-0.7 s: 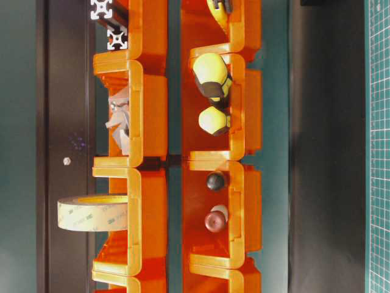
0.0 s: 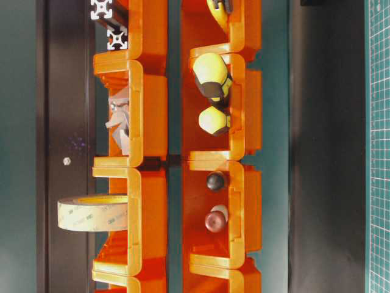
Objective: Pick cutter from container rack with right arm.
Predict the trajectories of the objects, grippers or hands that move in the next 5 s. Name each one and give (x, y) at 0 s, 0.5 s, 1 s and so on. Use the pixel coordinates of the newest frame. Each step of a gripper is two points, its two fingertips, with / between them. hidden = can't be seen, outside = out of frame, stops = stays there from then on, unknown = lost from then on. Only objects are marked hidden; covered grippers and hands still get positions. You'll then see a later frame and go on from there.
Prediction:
yellow utility cutter: (221, 12) (221, 12) (221, 12) (221, 12) (221, 12) (221, 12) (221, 13) (208, 13) (172, 11) (126, 30) (203, 98)
black robot gripper: outside outside outside outside outside (201, 7)/(244, 1) (207, 9)/(238, 5) (191, 8)/(210, 6) (174, 6)/(190, 5) outside (152, 77)/(179, 71)

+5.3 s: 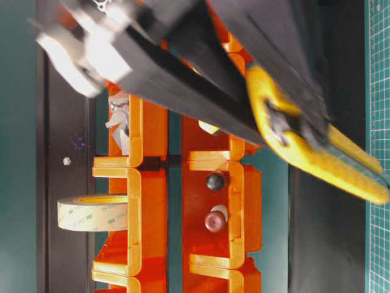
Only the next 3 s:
yellow utility cutter: (316, 146) (347, 194) (368, 175) hidden hidden hidden hidden
black robot gripper: (299, 150)/(325, 142) (335, 200)/(360, 193) (365, 196)/(381, 182) (383, 184)/(389, 127) outside (364, 130)/(389, 79) (223, 77)/(236, 44)

